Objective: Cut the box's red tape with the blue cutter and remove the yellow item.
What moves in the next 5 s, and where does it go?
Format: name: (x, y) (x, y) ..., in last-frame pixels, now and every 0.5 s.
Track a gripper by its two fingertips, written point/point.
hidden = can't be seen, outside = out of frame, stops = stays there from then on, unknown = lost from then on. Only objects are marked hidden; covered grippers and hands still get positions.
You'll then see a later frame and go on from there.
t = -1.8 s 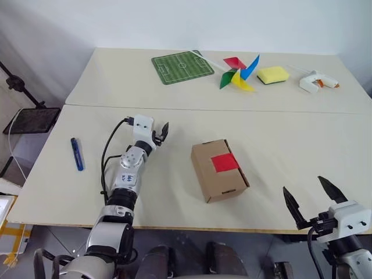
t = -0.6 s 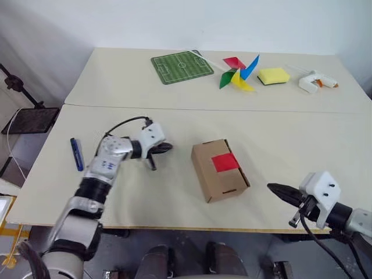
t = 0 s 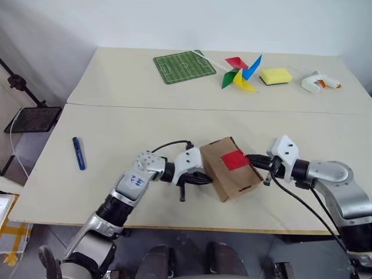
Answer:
blue cutter: (78, 153) (76, 155) (66, 160) (71, 157) (76, 155) (76, 155) (77, 155) (117, 152) (169, 199) (187, 211) (195, 210)
yellow sponge: (276, 76) (273, 75) (263, 74) (268, 76) (273, 77) (273, 77) (274, 78) (269, 76) (270, 75) (273, 75) (276, 76)
left gripper: (212, 179)/(213, 181) (211, 178)/(212, 180) (105, 148)/(121, 162) (83, 153)/(102, 158) (61, 158)/(84, 155) (69, 155)/(88, 153) (74, 158)/(82, 157) (114, 155)/(118, 158) (164, 197)/(164, 203) (180, 207)/(179, 214) (187, 207)/(187, 213)
right gripper: (246, 159)/(246, 155) (251, 159)/(251, 156) (253, 171)/(261, 141) (240, 183)/(246, 148) (227, 194)/(231, 155) (225, 183)/(232, 147) (225, 177)/(234, 142) (223, 182)/(231, 145) (223, 227)/(223, 206) (217, 226)/(216, 216) (210, 215)/(210, 211)

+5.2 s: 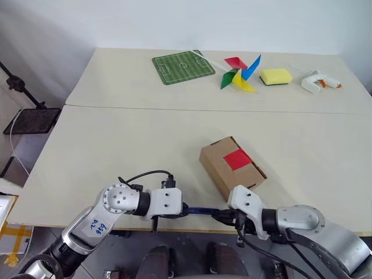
blue cutter: (197, 210) (198, 210) (199, 210) (200, 209) (200, 209) (201, 209) (195, 200) (204, 189) stops
yellow sponge: (276, 76) (276, 77) (277, 79) (280, 85) stops
left gripper: (188, 207)/(188, 213) (189, 207)/(189, 213) (190, 206)/(190, 212) (191, 205)/(191, 211) (192, 205)/(191, 211) (193, 205)/(192, 211) (189, 196)/(188, 202) (195, 184)/(194, 189) (190, 181)/(190, 185) (195, 169)/(190, 198) (200, 173)/(193, 196)
right gripper: (211, 216)/(212, 212) (208, 211)/(209, 207) (212, 209)/(212, 206) (213, 212)/(214, 208) (212, 211)/(213, 208) (204, 211)/(205, 207) (217, 225)/(222, 213) (210, 204)/(219, 198) (220, 198)/(228, 192) (235, 232)/(243, 208) (238, 231)/(248, 208)

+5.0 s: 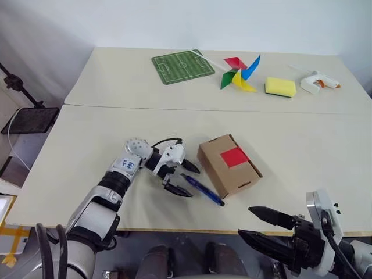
cardboard box with red tape: (229, 166) (229, 164) (231, 153) (233, 153) stops
blue cutter: (203, 189) (203, 190) (206, 190) (215, 182) (216, 186) (218, 186) (218, 184) (217, 187) (217, 187) (237, 179) (276, 134)
left gripper: (200, 173)/(193, 196) (197, 179)/(191, 194) (196, 183)/(193, 189) (202, 175)/(200, 182) (204, 178)/(202, 186) (205, 178)/(203, 186) (205, 177)/(203, 184) (205, 179)/(203, 187) (205, 180)/(203, 187) (164, 153)/(165, 172) (212, 134)/(212, 137)
right gripper: (238, 231)/(248, 208) (237, 229)/(248, 206) (236, 221)/(246, 201) (239, 197)/(248, 194) (229, 193)/(236, 188) (220, 191)/(229, 187) (221, 191)/(229, 187) (221, 191)/(228, 187) (223, 192)/(230, 188) (252, 188)/(258, 184) (289, 140)/(296, 134)

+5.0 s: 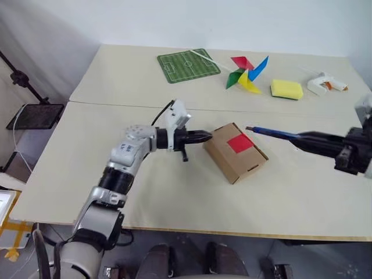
cardboard box with red tape: (235, 153) (237, 153) (237, 152) (237, 152) (237, 152) (239, 152) (242, 154) (244, 155) (241, 154) stops
blue cutter: (276, 134) (267, 128) (264, 128) (263, 128) (265, 133) (269, 131) (276, 137) (282, 144) (278, 147) (298, 159) (335, 142)
yellow sponge: (287, 90) (289, 89) (288, 89) (288, 89) (288, 88) (289, 89) (293, 90) (295, 91) (291, 89) stops
left gripper: (212, 134)/(212, 137) (229, 137)/(229, 139) (232, 137)/(232, 139) (232, 137)/(232, 139) (233, 138)/(233, 140) (237, 139)/(237, 141) (241, 140)/(241, 142) (243, 141)/(243, 143) (240, 141)/(240, 143) (240, 141)/(240, 143) (227, 136)/(227, 138)
right gripper: (289, 140)/(296, 134) (273, 132)/(279, 126) (268, 131)/(273, 125) (268, 131)/(273, 126) (269, 135)/(274, 130) (273, 133)/(279, 127) (284, 143)/(291, 136) (294, 154)/(303, 145) (289, 157)/(296, 149) (313, 169)/(321, 160) (341, 157)/(349, 152)

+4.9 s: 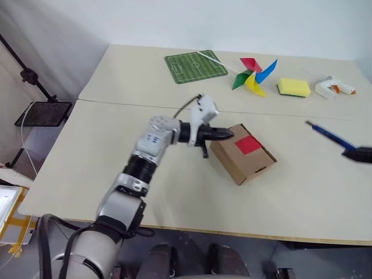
cardboard box with red tape: (242, 154) (234, 152) (233, 151) (224, 159) (216, 170) (213, 179) (214, 181) (216, 181) (217, 182) stops
blue cutter: (333, 137) (345, 161) (347, 166) (348, 167) (349, 167) (350, 168) (353, 169) stops
yellow sponge: (294, 87) (283, 84) (280, 83) (278, 83) (278, 83) (280, 83) (283, 83) stops
left gripper: (234, 133)/(234, 135) (201, 147)/(201, 149) (201, 154)/(201, 156) (201, 156)/(201, 157) (191, 162)/(191, 164) (178, 167)/(178, 170) (195, 162)/(194, 164) (214, 157)/(213, 159) stops
right gripper: (342, 153)/(348, 149) (338, 170)/(354, 162) (291, 150)/(296, 147) (248, 162)/(249, 159) (237, 176)/(240, 170) (238, 183)/(245, 172) (234, 176)/(246, 165) (230, 167)/(247, 157) (235, 173)/(254, 160) (237, 178)/(255, 164) (239, 185)/(255, 171)

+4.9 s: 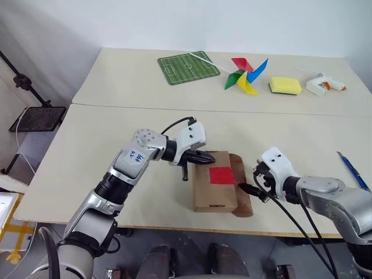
cardboard box with red tape: (219, 183) (219, 183) (219, 183) (219, 183) (219, 183) (217, 183) (236, 173) (255, 164) (260, 160) (254, 163) (249, 164)
left gripper: (215, 159)/(214, 161) (214, 159)/(214, 161) (214, 159)/(214, 162) (214, 160)/(213, 162) (214, 162)/(214, 164) (212, 161)/(212, 163) (227, 154)/(226, 157) (241, 147)/(241, 150) (238, 147)/(237, 149) (225, 151)/(225, 154) (243, 152)/(242, 155)
right gripper: (238, 185)/(254, 170) (245, 185)/(261, 174) (242, 181)/(258, 168) (241, 179)/(256, 167) (233, 179)/(244, 174) (220, 181)/(228, 177) (241, 168)/(247, 164) (262, 155)/(267, 152) (268, 147)/(272, 144) (259, 149)/(264, 146) (250, 154)/(256, 149)

